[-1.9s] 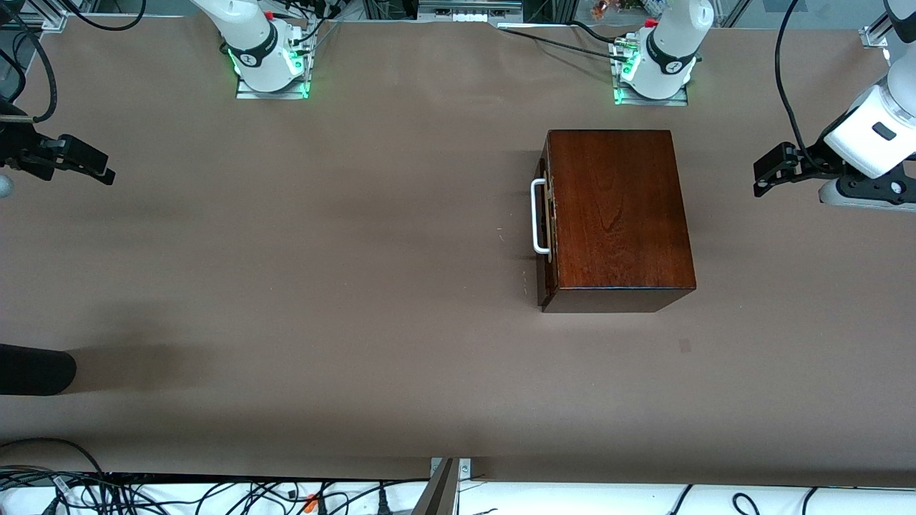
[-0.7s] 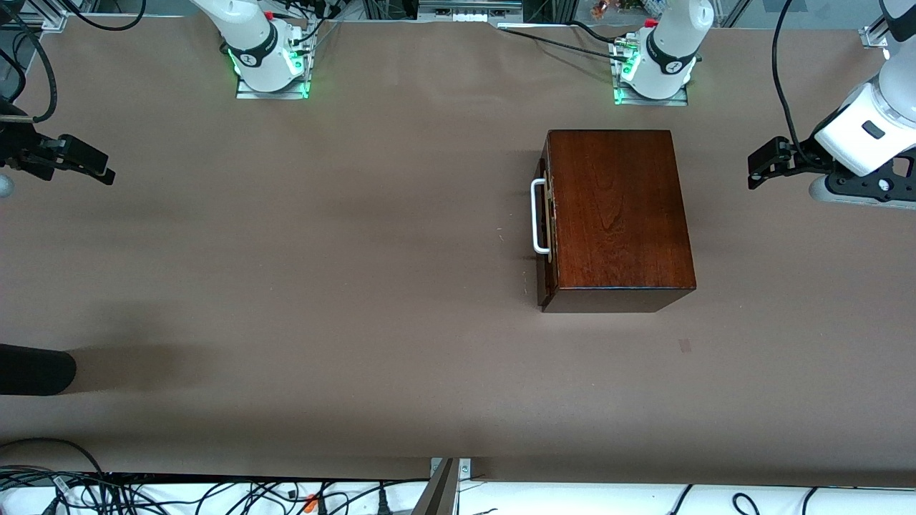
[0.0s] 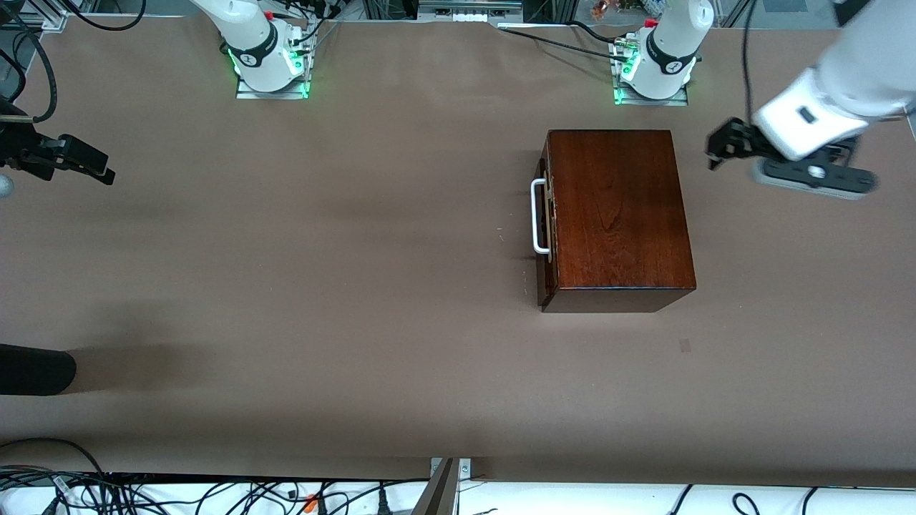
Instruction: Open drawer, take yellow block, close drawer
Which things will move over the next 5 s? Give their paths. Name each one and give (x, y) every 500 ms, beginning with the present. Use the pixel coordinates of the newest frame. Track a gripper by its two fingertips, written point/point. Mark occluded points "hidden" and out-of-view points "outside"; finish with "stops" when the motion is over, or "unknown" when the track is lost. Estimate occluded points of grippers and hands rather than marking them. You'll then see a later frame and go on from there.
wooden drawer with white handle: (604, 220) (604, 220) (604, 220) (604, 220) (604, 220) (604, 220) (604, 220) (599, 220) (587, 219) (575, 219) (569, 219)
robot's left gripper: (712, 163)/(771, 174) (588, 131)/(637, 149) (514, 180)/(558, 195) (490, 198)/(532, 205) (500, 205)/(539, 206) (504, 209)/(543, 209) (500, 216)/(538, 216) (495, 219)/(534, 218) (480, 214)/(519, 215) (467, 215)/(506, 215) (459, 216)/(499, 218)

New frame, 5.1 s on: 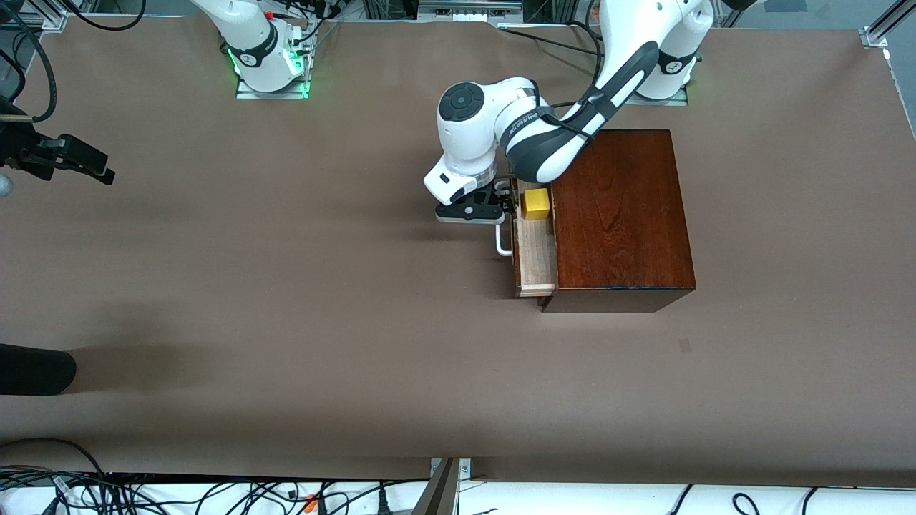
robot's left gripper: (459, 216)/(499, 218) (459, 217)/(499, 218) (459, 217)/(499, 218) (451, 217)/(491, 219) (449, 217)/(490, 218) (478, 194)/(524, 191) (591, 193)/(647, 191) (722, 188)/(782, 195) (769, 171)/(833, 179) (762, 163)/(824, 172) (754, 163)/(816, 173)
robot's right gripper: (53, 175)/(109, 179) (53, 175)/(109, 179) (53, 175)/(109, 179) (53, 175)/(109, 179) (53, 175)/(109, 179) (53, 175)/(110, 179) (103, 175)/(157, 179) (204, 156)/(253, 171) (322, 153)/(356, 184) (438, 147)/(449, 190) (500, 171)/(501, 213)

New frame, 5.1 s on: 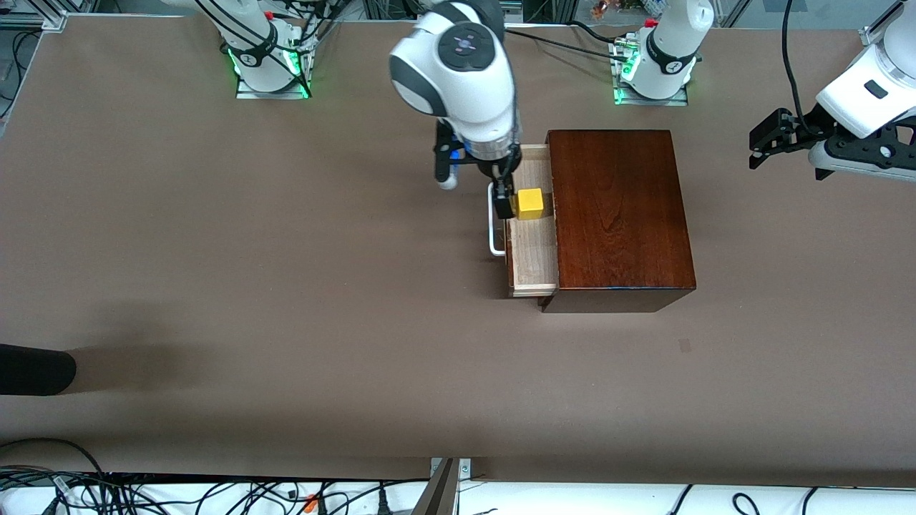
yellow block: (530, 203) (530, 203) (530, 203) (530, 203) (530, 203) (512, 202) (443, 211) (327, 235) (229, 258) (165, 279) (170, 289)
robot's left gripper: (754, 163)/(815, 173) (753, 165)/(815, 175) (753, 166)/(814, 176) (753, 166)/(815, 176) (753, 166)/(815, 176) (753, 166)/(815, 176) (753, 166)/(814, 176) (753, 166)/(815, 176) (729, 159)/(787, 172) (568, 140)/(610, 170) (477, 151)/(497, 193)
robot's right gripper: (507, 173)/(508, 214) (529, 184)/(530, 221) (531, 184)/(532, 220) (527, 188)/(528, 223) (529, 197)/(530, 219) (519, 191)/(518, 215) (445, 195)/(450, 221) (324, 229)/(340, 252) (195, 256)/(218, 271) (151, 277)/(175, 285) (158, 287)/(179, 291)

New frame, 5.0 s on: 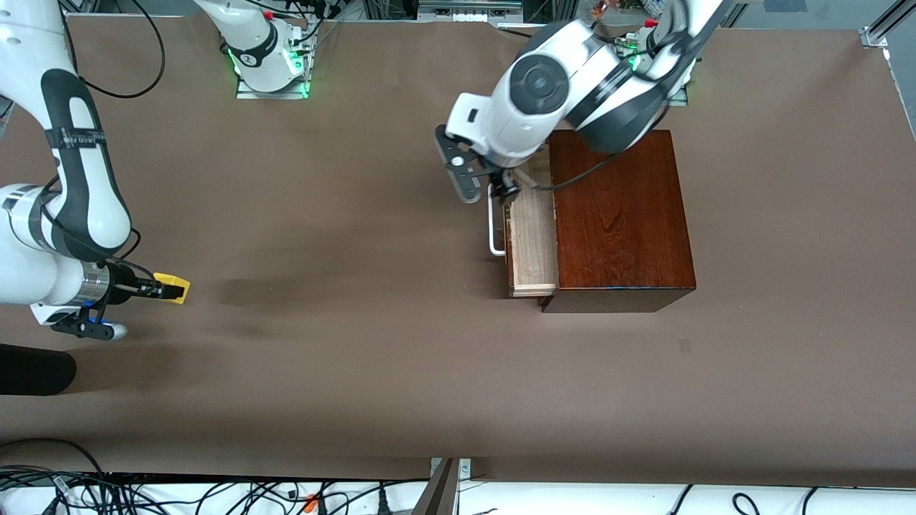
wooden drawer with white handle: (561, 219) (561, 219) (561, 219) (579, 219) (603, 220) stops
robot's left gripper: (476, 153)/(495, 194) (472, 190)/(469, 229) (483, 203)/(477, 239) (491, 204)/(483, 241) (526, 218)/(520, 256) (519, 213)/(515, 252) (522, 198)/(533, 242) (653, 181)/(686, 224) (721, 162)/(775, 190) (755, 166)/(817, 169) (772, 171)/(833, 171)
robot's right gripper: (158, 288)/(179, 292) (164, 294)/(184, 295) (170, 292)/(190, 293) (161, 292)/(195, 294) (132, 286)/(172, 288) (98, 245)/(147, 246) (79, 202)/(134, 203) (66, 191)/(124, 193) stops

